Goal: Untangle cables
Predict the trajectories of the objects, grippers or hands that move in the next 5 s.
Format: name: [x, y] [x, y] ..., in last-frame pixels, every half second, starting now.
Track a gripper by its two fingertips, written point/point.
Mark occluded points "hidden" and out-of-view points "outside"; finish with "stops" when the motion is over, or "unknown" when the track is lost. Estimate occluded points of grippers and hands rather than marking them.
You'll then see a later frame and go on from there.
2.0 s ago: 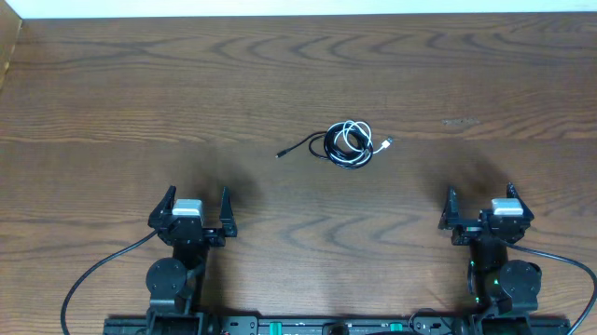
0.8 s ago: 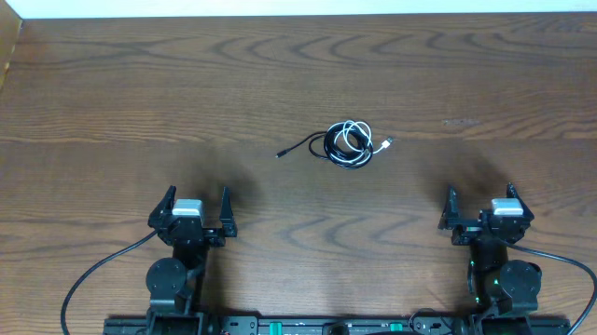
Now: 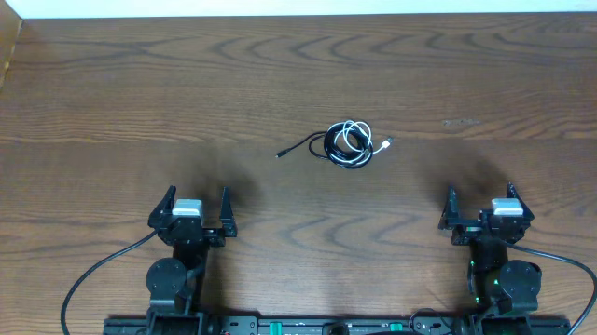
white USB cable: [355, 141] [355, 141] [355, 141] [355, 141] [355, 141] [355, 141] [355, 141] [355, 141] [355, 141] [355, 159] [354, 181]
long black USB cable: [338, 146] [338, 146] [338, 146] [338, 146] [338, 146] [338, 146] [338, 146] [338, 146] [338, 146] [340, 161] [342, 180]
short black USB cable: [346, 146] [346, 146] [346, 146] [346, 146] [346, 146] [346, 146] [346, 146] [346, 146] [346, 146] [347, 162] [347, 181]
robot's left gripper: [176, 188]/[226, 191] [176, 189]/[225, 190] [181, 197]/[226, 194] [191, 176]/[236, 173] [195, 184]/[240, 184] [216, 147]/[257, 146] [230, 96]/[272, 92] [280, 119]/[317, 122] [309, 138]/[340, 144] [325, 153]/[336, 155] [329, 170]/[331, 171]
robot's right gripper: [450, 187]/[505, 186] [451, 186]/[505, 186] [449, 189]/[502, 189] [446, 182]/[498, 182] [435, 168]/[484, 165] [419, 167]/[464, 163] [422, 167]/[467, 163] [424, 167]/[466, 163] [424, 167]/[466, 163] [424, 167]/[467, 163] [412, 168]/[456, 163]

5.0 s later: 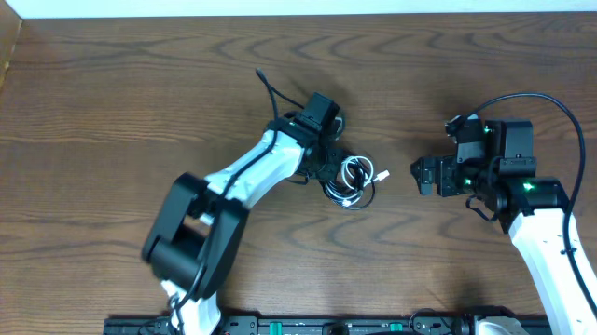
white USB cable: [354, 181] [356, 183] [349, 185] [348, 183] [350, 184] [354, 184] [349, 186] [343, 188] [339, 185] [347, 185] [342, 178]
long black USB cable: [342, 180] [345, 183] [342, 183] [341, 182] [344, 182] [348, 186] [345, 189] [342, 193] [345, 194] [349, 204] [314, 195]
short black USB cable: [347, 181] [350, 186] [345, 185] [344, 183] [346, 183] [346, 183] [338, 184] [331, 185] [330, 184] [329, 177] [295, 170]
robot's left gripper: [329, 170]/[331, 171] [339, 169]/[341, 169] [339, 172]/[340, 173] [339, 172]/[341, 173] [348, 175]/[349, 176] [316, 174]/[318, 174] [288, 164]/[290, 164] [309, 169]/[310, 169] [334, 170]/[335, 170] [325, 170]/[327, 171] [271, 161]/[272, 161]
robot's right gripper: [412, 168]/[456, 163] [386, 171]/[420, 167] [361, 180]/[382, 177] [359, 178]/[368, 177] [361, 179]/[361, 179] [393, 193]/[393, 193] [411, 192]/[435, 199] [352, 171]/[379, 167] [349, 173]/[357, 171] [378, 186]/[378, 186] [443, 200]/[443, 200]

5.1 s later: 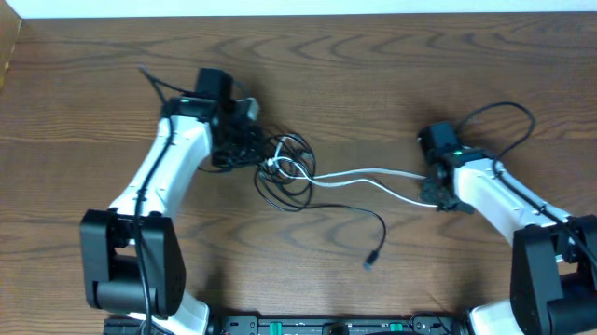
white USB cable: [340, 176] [349, 171] [388, 177] [423, 188] [407, 187] [408, 188] [409, 190] [409, 191] [409, 191] [445, 152] [532, 130]
long black USB cable: [305, 192] [294, 180] [272, 171] [270, 176] [302, 192] [304, 196] [305, 201] stops
short black USB cable: [286, 168] [280, 158] [253, 146] [250, 141] [302, 158] [303, 164] [304, 170] stops
robot's left gripper: [260, 157]/[262, 157] [241, 135]/[242, 135] [220, 125]/[221, 124] [251, 129]/[253, 128] [294, 156]/[295, 156] [296, 162]/[298, 162] stops
robot's right gripper: [453, 200]/[453, 200] [480, 203]/[480, 203] [510, 213]/[510, 213] [488, 188]/[488, 188] [444, 166]/[444, 166] [569, 109]/[573, 111] [471, 138]/[506, 151] [435, 162]/[461, 169] [431, 171]/[432, 172] [471, 111]/[471, 111] outside

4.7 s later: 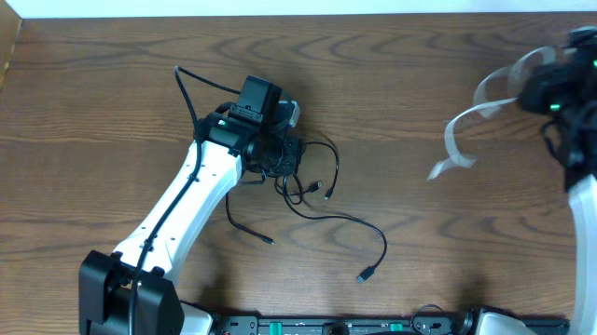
white USB cable: [488, 107] [562, 146] [564, 170] [566, 185] stops
long black USB cable: [306, 203] [306, 203] [306, 203] [313, 202] [330, 201] [327, 203] [324, 204] [328, 204] [332, 203] [320, 198] [295, 188]
short black USB cable: [304, 172] [304, 172] [304, 172] [313, 170] [335, 164] [330, 168] [325, 171] [333, 175] [345, 176] [355, 169] [352, 166]
robot's left gripper: [295, 162]/[296, 162] [295, 162]/[296, 163] [294, 163]/[296, 163] [313, 157]/[314, 158] [333, 155]/[335, 156] [347, 162]/[348, 163] [329, 160]/[330, 161] [327, 161]/[328, 161] [339, 163]/[340, 164] [275, 159]/[276, 159] [247, 153]/[249, 152]
robot's right gripper: [545, 66]/[545, 66] outside outside [512, 123]/[534, 143] [397, 150]/[420, 143] [362, 154]/[384, 141] [362, 178]/[388, 165] [357, 177]/[384, 163] [372, 166]/[372, 166] [442, 174]/[442, 174] [462, 174]/[463, 175]

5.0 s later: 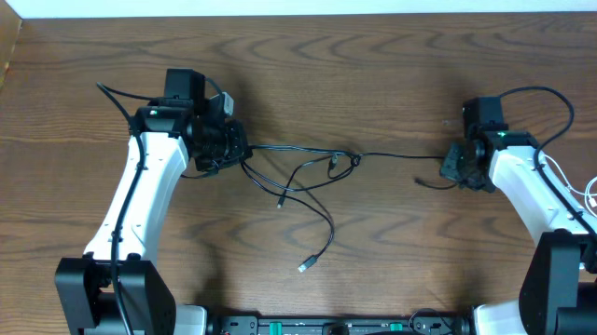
long black USB cable: [295, 188] [291, 187] [315, 195] [312, 194] [306, 194] [306, 202] [307, 205] [317, 175] [316, 165] [307, 156] [298, 161]
short black USB cable: [352, 166] [349, 147] [365, 174] [356, 173] [342, 163] [341, 174] [340, 172] [351, 154] [354, 153] [352, 150] [350, 158]
robot's left gripper: [247, 153]/[249, 152] [294, 147]/[295, 147] [329, 155]/[329, 155] [309, 159]/[324, 163] [290, 162]/[293, 163] [300, 171]/[301, 172] [320, 169]/[321, 170] [336, 144]/[336, 145] [325, 136]/[326, 136] [272, 111]/[272, 111] [302, 131]/[303, 131]
robot's right gripper: [462, 174]/[463, 175] [389, 139]/[415, 142] [346, 160]/[370, 148] [357, 155]/[357, 155] [342, 149]/[342, 149] [367, 148]/[369, 148] [370, 156]/[386, 156] [333, 175]/[347, 172] [361, 184]/[361, 184] [418, 184]/[418, 184] [373, 161]/[404, 165]

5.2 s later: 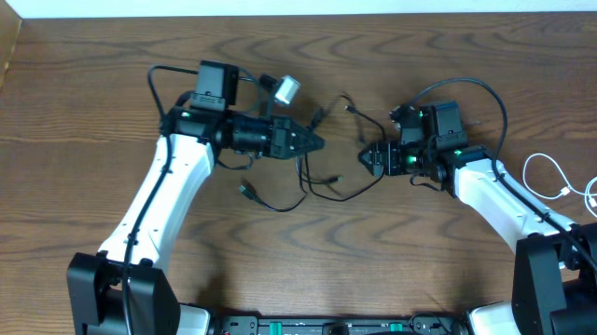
long black USB cable: [295, 164] [309, 178] [313, 180] [314, 180] [322, 181] [330, 183] [334, 181] [332, 174] [322, 175] [275, 182] [252, 183]
short black USB cable: [349, 162] [346, 165] [345, 164] [343, 165] [354, 165] [364, 165] [369, 164] [365, 162] [373, 159] [421, 146] [458, 148]
robot's left gripper: [322, 143]/[322, 143] [337, 154]/[338, 154] [340, 155]/[340, 155] [339, 155]/[340, 156] [313, 158]/[318, 158] [279, 164]/[285, 165] [279, 166]/[296, 163] [284, 184]/[300, 177] [295, 178]/[297, 177] [226, 188]/[227, 187] [208, 182]/[209, 181]
robot's right gripper: [359, 156]/[388, 155] [338, 147]/[356, 137] [335, 134]/[350, 121] [335, 128]/[338, 126] [368, 168]/[368, 168] [406, 159]/[406, 159] [376, 144]/[376, 144] [374, 143]/[374, 143] [377, 141]/[377, 141] [470, 157]/[470, 157] [506, 148]/[506, 148]

